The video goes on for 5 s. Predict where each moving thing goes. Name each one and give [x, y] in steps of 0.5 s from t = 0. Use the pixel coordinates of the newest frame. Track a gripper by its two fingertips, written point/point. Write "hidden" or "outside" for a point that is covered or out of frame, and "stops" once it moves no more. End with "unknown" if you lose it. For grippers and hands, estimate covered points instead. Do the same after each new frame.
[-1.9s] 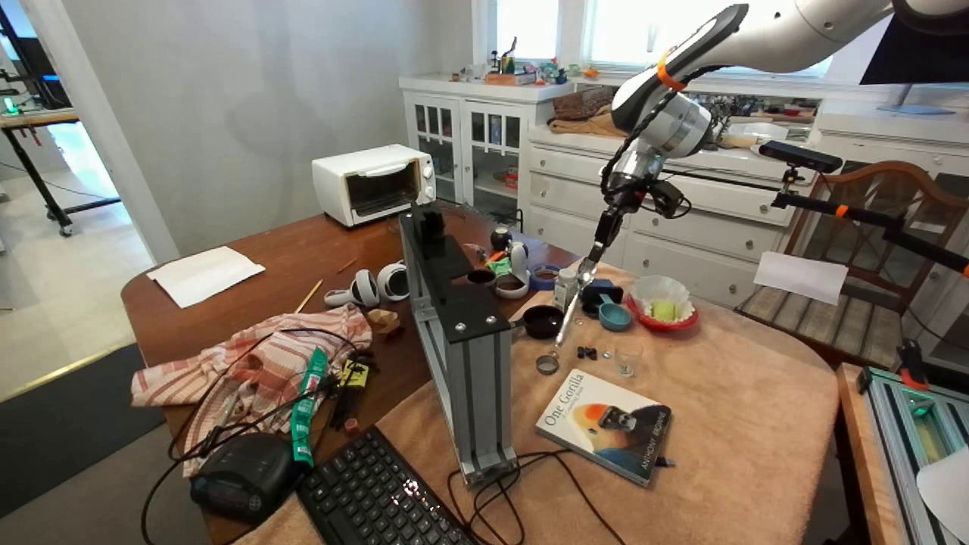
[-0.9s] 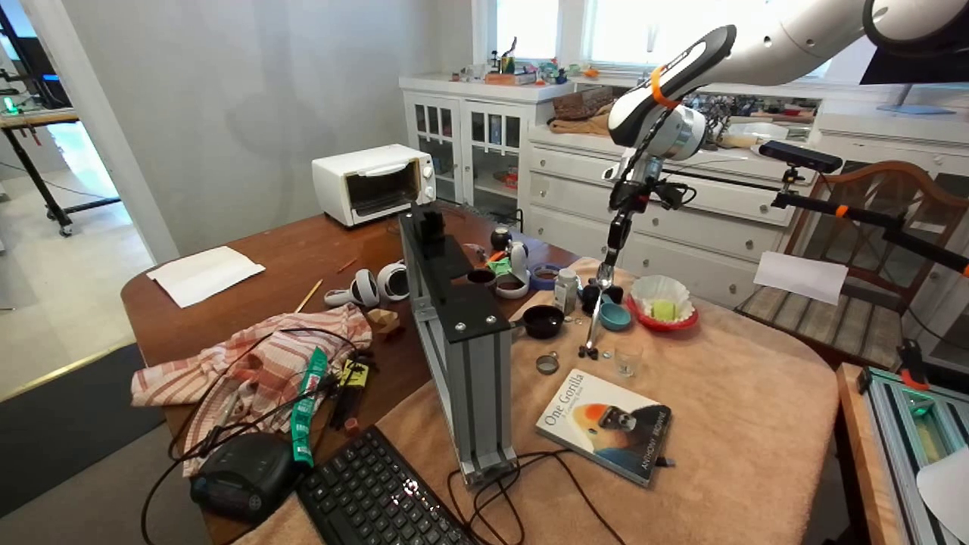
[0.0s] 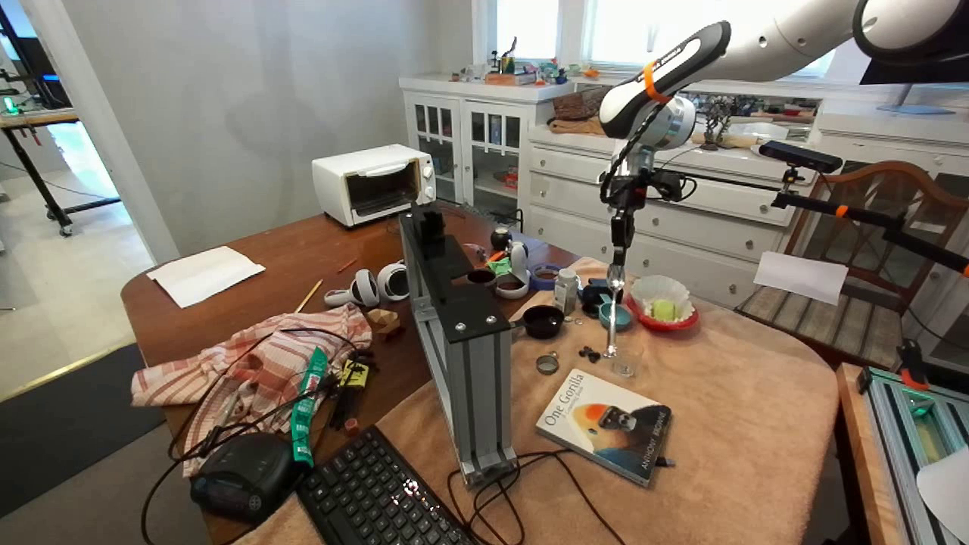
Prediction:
metal spoon: [613, 306] [608, 306] [609, 307] [610, 317] [612, 328] [611, 331] [605, 328] [598, 326] [602, 328] [606, 330] [610, 333]
gripper: [621, 266]/[620, 266] [617, 266]/[617, 265] [620, 266]/[619, 265] [619, 276]/[618, 276] [617, 286]/[617, 285] [616, 290]/[616, 290] [613, 288]/[613, 288] [605, 285]/[605, 284] [600, 278]/[599, 278] [609, 287]/[609, 287] [611, 291]/[611, 290]

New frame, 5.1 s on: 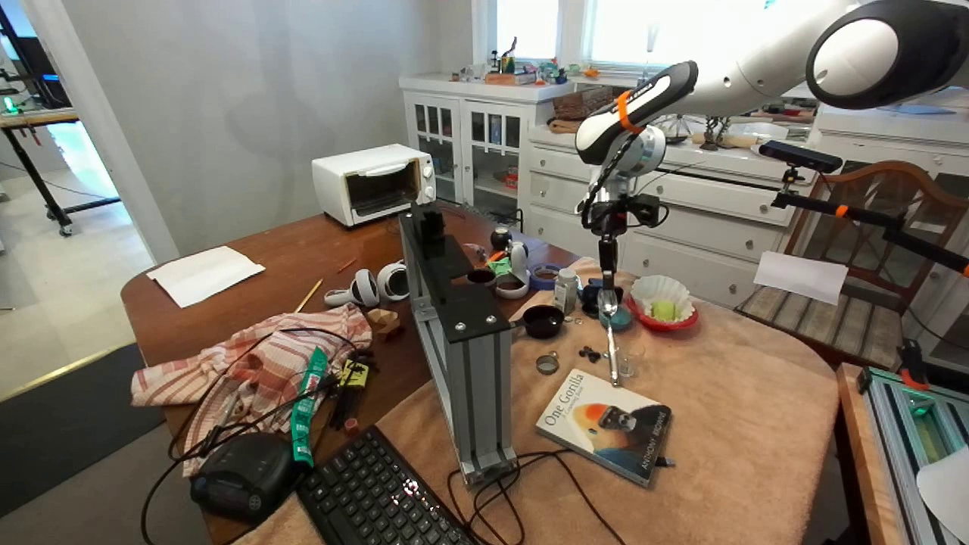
metal spoon: [610, 333] [608, 333] [601, 329] [600, 329] [600, 330] [600, 332] [600, 330] [607, 329] [613, 331] [602, 328] [574, 319]
gripper: [611, 291]/[611, 291] [609, 292]/[609, 291] [603, 287]/[603, 286] [600, 286]/[600, 285] [600, 289]/[600, 289] [600, 290]/[600, 289] [597, 286]/[596, 286] [604, 286]/[604, 286] [608, 290]/[608, 289] [605, 291]/[605, 290] [584, 282]/[583, 281]

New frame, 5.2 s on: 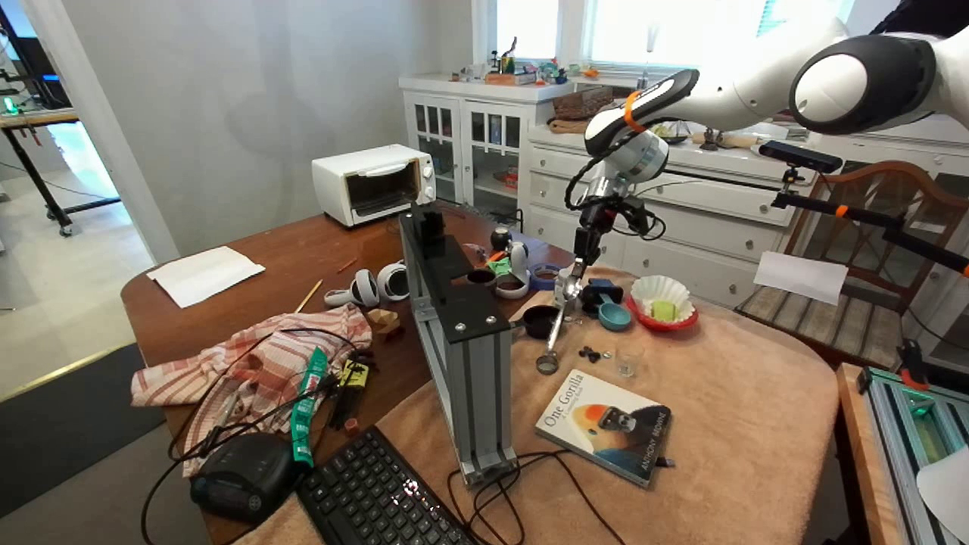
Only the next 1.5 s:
metal spoon: [560, 315] [560, 328] [563, 338] [563, 338]
gripper: [579, 279]/[578, 279] [578, 286]/[578, 286] [603, 292]/[597, 287] unknown

